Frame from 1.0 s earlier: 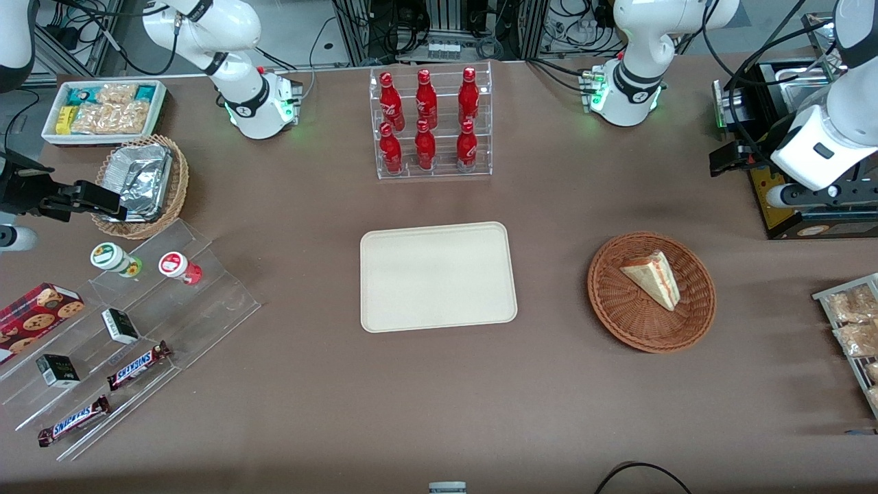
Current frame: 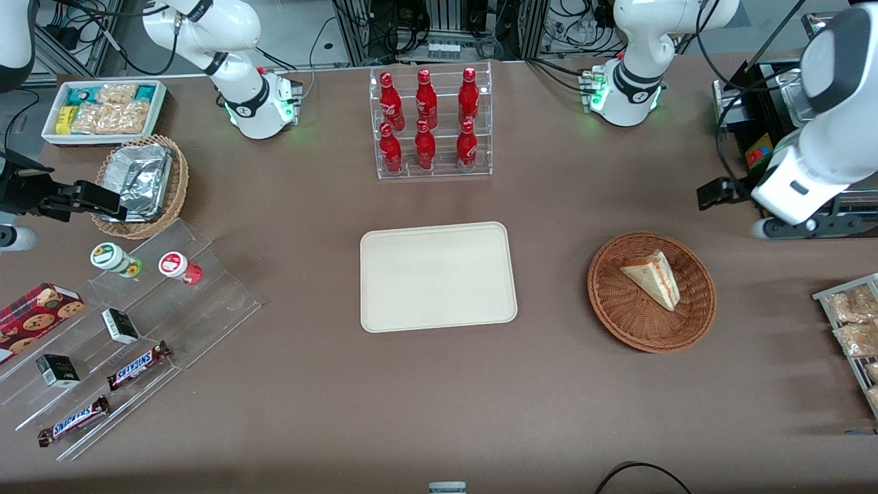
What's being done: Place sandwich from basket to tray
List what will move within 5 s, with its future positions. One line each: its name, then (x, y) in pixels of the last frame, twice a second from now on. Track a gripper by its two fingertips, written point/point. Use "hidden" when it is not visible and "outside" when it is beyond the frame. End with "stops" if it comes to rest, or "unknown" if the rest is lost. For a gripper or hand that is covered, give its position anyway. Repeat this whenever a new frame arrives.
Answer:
wrapped triangular sandwich: (653, 277) (653, 277) (653, 277) (653, 277) (653, 277) (653, 277) (653, 277) (653, 277) (652, 276) (631, 279) (582, 278)
gripper: (702, 205)/(754, 202) (677, 239)/(723, 237) (664, 265)/(705, 258) (659, 276)/(693, 255) (653, 277)/(681, 254) (650, 278)/(676, 255) (646, 277)/(671, 254) (642, 277)/(665, 254) (646, 271)/(654, 262) (636, 268)/(641, 264) (572, 257)/(578, 255)

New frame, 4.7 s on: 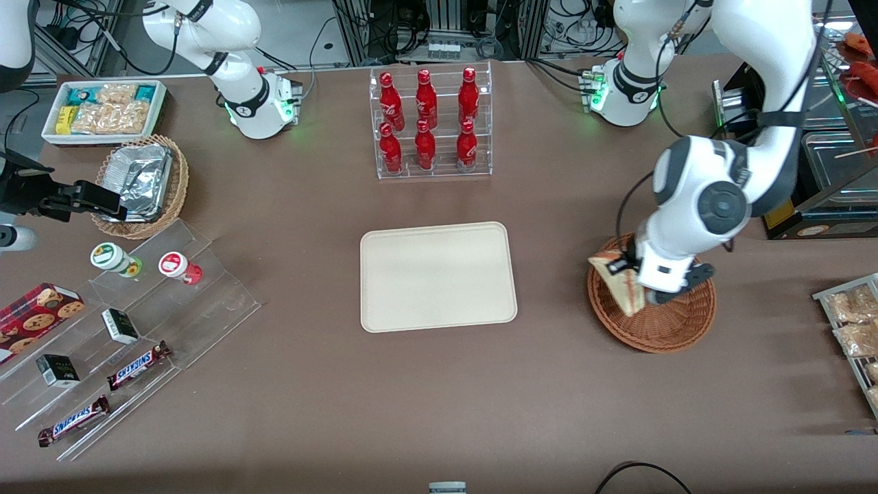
wrapped triangular sandwich: (621, 280) (564, 277) (506, 274) (448, 271) (444, 273) stops
gripper: (619, 267)/(625, 264) (550, 255)/(557, 253) (479, 247)/(486, 246) (440, 254)/(446, 253) (439, 258)/(445, 257) (433, 259)/(446, 255) (420, 263)/(455, 253) (422, 258)/(461, 251) (498, 274)/(543, 273) (578, 259)/(625, 262) (634, 232)/(685, 235)

